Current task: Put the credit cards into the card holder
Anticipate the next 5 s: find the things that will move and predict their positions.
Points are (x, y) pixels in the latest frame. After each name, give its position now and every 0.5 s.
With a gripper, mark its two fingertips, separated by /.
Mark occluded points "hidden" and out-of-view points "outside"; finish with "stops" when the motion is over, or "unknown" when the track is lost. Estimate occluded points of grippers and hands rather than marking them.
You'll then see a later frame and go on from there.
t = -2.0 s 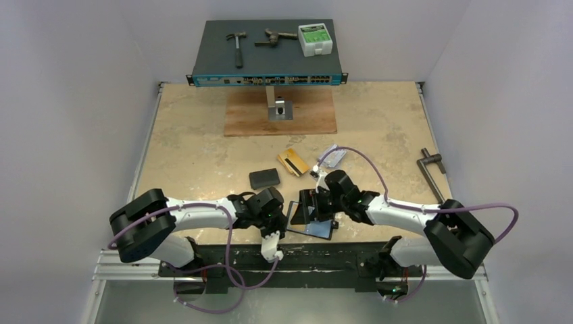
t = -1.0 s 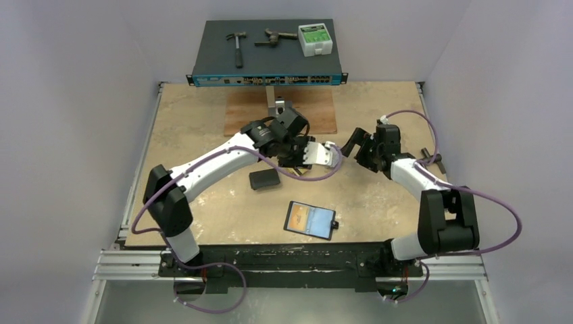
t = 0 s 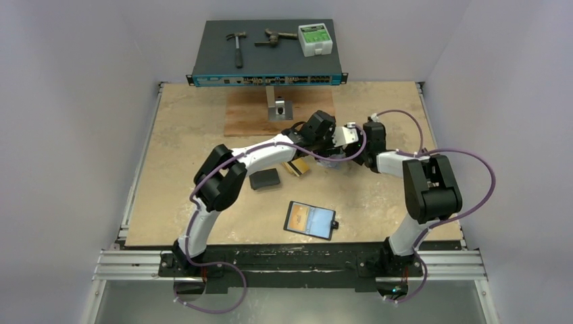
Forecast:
robot's left gripper: (322, 130)/(327, 150) (315, 139)/(321, 157) (309, 136)/(316, 154) (305, 137)/(312, 155) (305, 138)/(312, 155) (304, 140)/(312, 158) (309, 141)/(317, 155) (309, 148)/(318, 158) (318, 152)/(324, 157) (317, 161)/(321, 165) (316, 164)/(317, 166)
robot's right gripper: (333, 145)/(347, 154) (332, 146)/(345, 154) (335, 149)/(344, 155) (337, 154)/(346, 160) (340, 156)/(345, 159) (343, 156)/(345, 157) (337, 147)/(338, 147) (335, 148)/(336, 148) (331, 147)/(332, 147) stops

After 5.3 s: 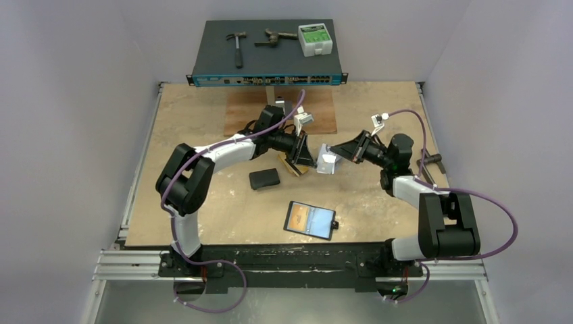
silver printed credit card: (327, 159) (327, 160) (327, 160) (327, 160) (328, 161) (329, 160) (330, 160) (333, 154) (333, 154) (332, 156) (324, 184)
robot's left gripper: (316, 164)/(317, 165) (316, 163)/(317, 165) (316, 163)/(319, 166) (318, 168)/(320, 170) (317, 170)/(318, 171) (320, 166)/(321, 167) (322, 165)/(323, 166) (327, 157)/(327, 158) (324, 156)/(325, 156) (320, 156)/(322, 157) (292, 164)/(295, 170)
robot's right gripper: (331, 147)/(332, 147) (331, 150)/(331, 151) (331, 149)/(331, 149) (331, 148)/(332, 149) (332, 150)/(332, 150) (332, 147)/(332, 147) (332, 148)/(332, 148) (328, 152)/(331, 153) (329, 151)/(331, 152) (332, 153)/(333, 154) (328, 177)/(329, 177)

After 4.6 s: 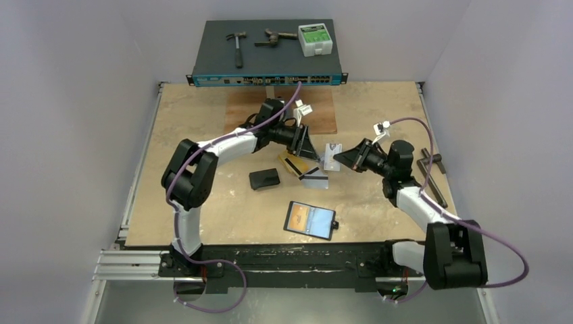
silver printed credit card: (332, 157) (325, 194) (331, 222) (335, 229) (338, 230) (338, 231) (338, 231) (338, 232) (336, 231) (331, 228) (325, 225)
robot's left gripper: (317, 157)/(320, 159) (278, 176)/(280, 185) (273, 199)/(262, 217) (295, 194)/(284, 210) (300, 199)/(290, 214) (301, 198)/(292, 213) (302, 197)/(293, 212) (303, 196)/(294, 211) (301, 197)/(293, 212) (301, 197)/(293, 212) (297, 193)/(289, 209)
robot's right gripper: (334, 155)/(335, 155) (324, 196)/(325, 196) (332, 223)/(333, 223) (337, 226)/(338, 227) (338, 227)/(339, 228) (338, 228)/(339, 228) (337, 229)/(338, 229) (338, 229)/(339, 230) (336, 229)/(337, 229) (330, 227)/(330, 227) (324, 222)/(325, 222)

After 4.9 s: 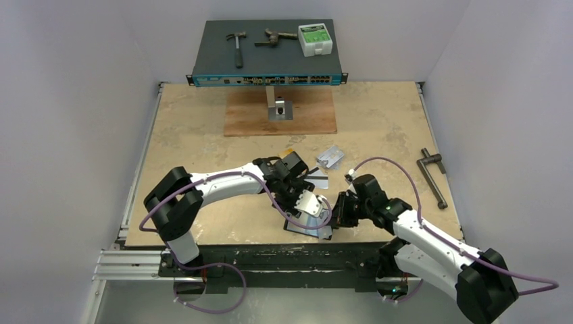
silver printed credit card: (325, 225) (325, 225) (316, 217) (319, 218) (321, 220) (321, 220) (319, 219) (321, 219) (322, 220) (323, 220) (316, 223)
robot's left gripper: (298, 194)/(290, 209) (297, 194)/(290, 209) (289, 193)/(280, 205) (290, 183)/(289, 201) (280, 213)/(292, 220) (286, 210)/(299, 215) (292, 210)/(302, 213) (299, 206)/(307, 208) (306, 205)/(312, 207) (295, 207)/(304, 211) (291, 207)/(299, 209)

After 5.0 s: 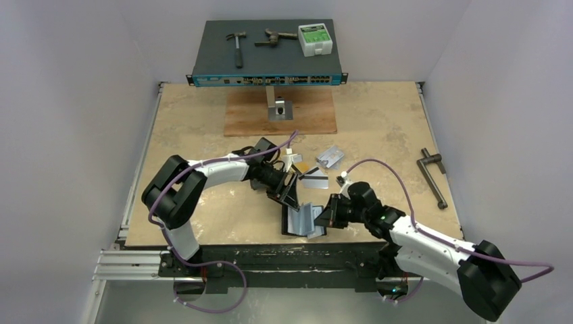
black card holder with blue sleeves: (304, 220) (303, 220) (303, 223) (305, 223) (306, 216) (309, 204) (304, 211) (301, 214) stops
silver printed credit card: (315, 224) (304, 226) (304, 226) (312, 219) (321, 196) (320, 187) (314, 196) (312, 204) (309, 208) (308, 207) (308, 203)
robot's left gripper: (291, 206)/(299, 209) (290, 206)/(298, 208) (287, 210)/(293, 211) (291, 210)/(292, 211) (297, 194)/(298, 195) (297, 188)/(297, 189) (294, 190)/(295, 191) (284, 200)/(289, 202) (273, 187)/(282, 203) (270, 209)/(254, 232) (290, 210)/(279, 221)
robot's right gripper: (313, 222)/(314, 223) (304, 224)/(305, 224) (303, 225)/(304, 225) (313, 218)/(314, 218) (323, 194)/(324, 194) (324, 186)/(324, 186) (317, 196)/(317, 196) (313, 202)/(313, 202) (309, 210)/(309, 210) (307, 205)/(308, 205) (308, 203)/(308, 203)

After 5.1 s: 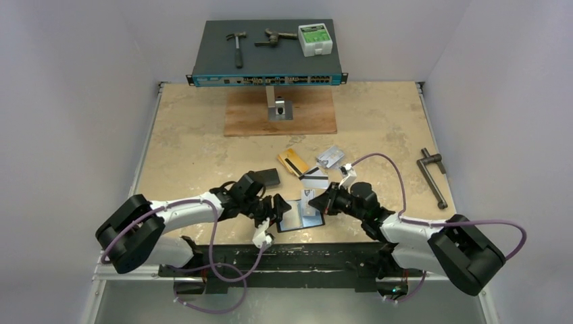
silver printed credit card: (308, 202) (306, 205) (307, 204) (310, 204) (310, 209) (309, 213) (307, 215) (305, 216) (303, 217) stops
robot's left gripper: (290, 208)/(281, 216) (283, 213)/(272, 219) (284, 217)/(279, 220) (287, 221)/(283, 224) stops
robot's right gripper: (309, 201)/(309, 201) (307, 203)/(307, 203) (307, 201)/(308, 201) (310, 201)/(311, 201) (311, 207)/(311, 207) (311, 212)/(311, 212) (309, 215)/(310, 215) (306, 215)/(307, 215) (302, 214)/(308, 215) (298, 211)/(311, 210) (292, 218)/(306, 215)

